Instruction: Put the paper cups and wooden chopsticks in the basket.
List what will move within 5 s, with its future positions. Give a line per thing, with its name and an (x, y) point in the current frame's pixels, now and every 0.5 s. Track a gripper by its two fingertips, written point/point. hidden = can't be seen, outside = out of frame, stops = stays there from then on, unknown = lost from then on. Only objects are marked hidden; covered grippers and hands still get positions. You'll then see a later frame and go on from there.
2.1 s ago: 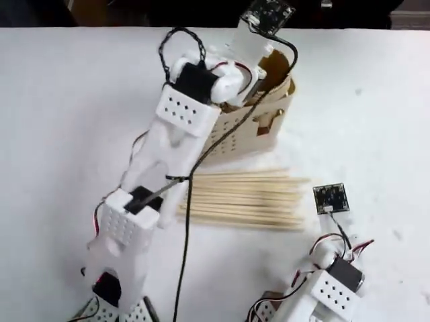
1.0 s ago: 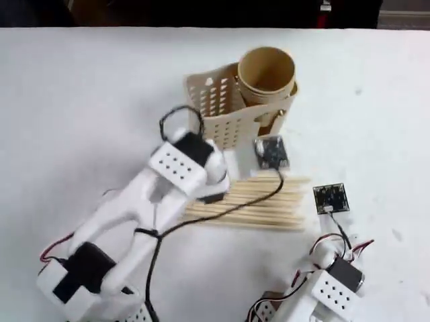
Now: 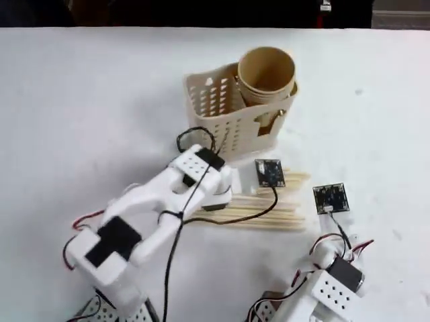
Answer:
wooden chopstick: (237, 193) (208, 192) (179, 192) (147, 193) (112, 197) (120, 197) (120, 195) (122, 190) hidden (169, 80) (197, 45)
left gripper: (222, 190)/(222, 195) (198, 190)/(199, 195) (174, 189)/(176, 194) (147, 190)/(149, 194) (115, 192)/(118, 196) (142, 178)/(148, 190) (142, 173)/(148, 184) (140, 169)/(143, 173) (137, 135)/(141, 138) (175, 53)/(181, 55) (199, 5)/(206, 6)

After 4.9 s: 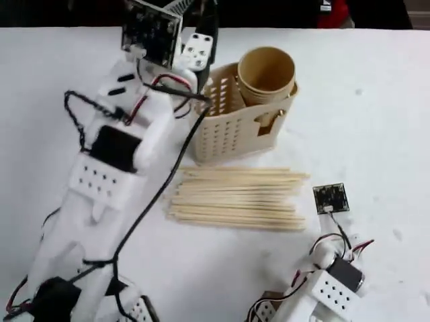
wooden chopstick: (198, 44) (196, 48) hidden hidden (227, 86) stops
left gripper: (200, 3)/(207, 4) (196, 15)/(204, 15) (180, 26)/(195, 29) (150, 49)/(169, 53) (178, 137)/(189, 148) (198, 181)/(203, 195) (206, 181)/(209, 195) (192, 178)/(194, 189) (173, 177)/(175, 182) (183, 189)/(185, 203) (210, 178)/(211, 193)

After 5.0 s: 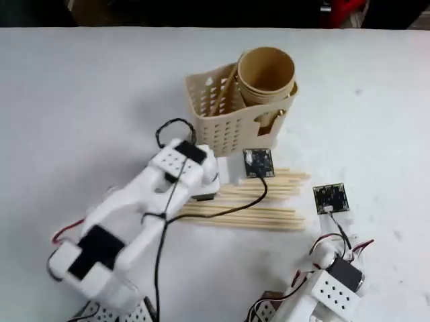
wooden chopstick: (235, 185) (233, 183) (201, 172) (144, 163) (115, 167) (110, 168) (112, 165) (118, 158) (152, 123) (193, 81) (227, 47)
wooden chopstick: (234, 190) (233, 186) (202, 175) (146, 165) (122, 171) (119, 173) (119, 173) (119, 173) hidden hidden hidden
left gripper: (210, 178)/(211, 193) (212, 181)/(213, 188) (187, 173)/(189, 178) (134, 165)/(137, 169) (116, 165)/(119, 170) (123, 151)/(127, 159) (137, 140)/(143, 150) (143, 139)/(146, 144) (173, 100)/(176, 104) (208, 52)/(214, 55) (240, 12)/(247, 16)

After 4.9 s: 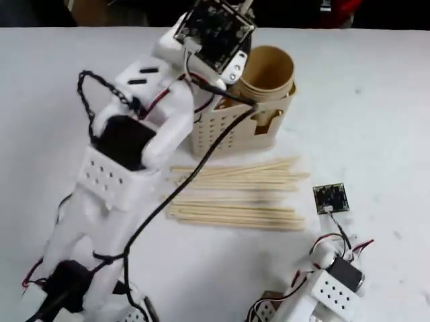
wooden chopstick: (225, 47) (234, 49) (205, 82) (198, 85) (198, 85) (198, 85) (198, 85) (198, 85) (198, 85) (198, 85) hidden
wooden chopstick: hidden hidden hidden (119, 173) (119, 173) (119, 173) (119, 173) (114, 165) hidden hidden hidden
left gripper: (237, 13)/(244, 16) (253, 10)/(259, 14) (208, 22)/(224, 31) (134, 95)/(143, 107) (137, 146)/(144, 158) (139, 147)/(145, 158) (141, 149)/(146, 157) (134, 147)/(136, 151) (128, 111)/(131, 116) (169, 95)/(175, 99) (193, 56)/(200, 59)

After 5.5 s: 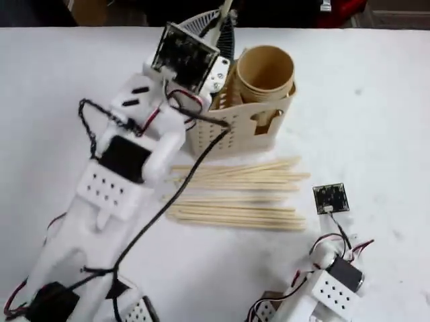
wooden chopstick: (214, 53) (232, 57) (235, 74) (232, 81) stops
wooden chopstick: (232, 207) (232, 207) (232, 207) (232, 207) (232, 207) (232, 207) (232, 207) (232, 206) (216, 187) (170, 169) (130, 170)
wooden chopstick: (233, 211) (233, 211) (233, 211) (233, 211) (233, 211) (233, 211) (233, 211) (233, 209) (217, 190) (172, 172) (133, 173)
left gripper: (218, 16)/(226, 19) (221, 19)/(236, 25) (167, 49)/(187, 54) (143, 115)/(155, 123) (167, 153)/(175, 165) (182, 185)/(186, 199) (200, 196)/(201, 211) (210, 199)/(211, 210) (200, 186)/(200, 191) (158, 169)/(160, 174) (127, 164)/(131, 169)

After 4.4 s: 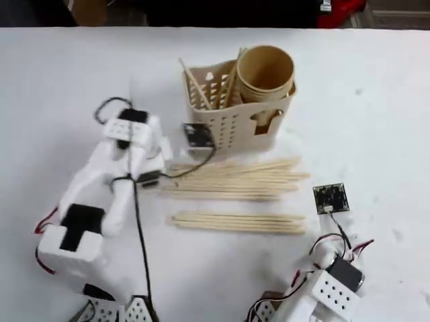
wooden chopstick: (178, 169) (138, 170) (114, 168) (122, 165) (122, 165) (122, 165) (121, 164) (118, 163) (110, 163) hidden hidden
wooden chopstick: (179, 172) (141, 173) (117, 170) (125, 167) (125, 167) (125, 167) (125, 167) (127, 168) (130, 170) (131, 171) hidden
left gripper: (165, 170)/(166, 175) (133, 165)/(136, 170) (114, 158)/(119, 162) (113, 134)/(124, 140) (124, 133)/(135, 140) (127, 135)/(138, 143) (124, 137)/(134, 145) (126, 142)/(132, 146) (121, 143)/(125, 146) (100, 123)/(105, 125) (136, 83)/(141, 86)

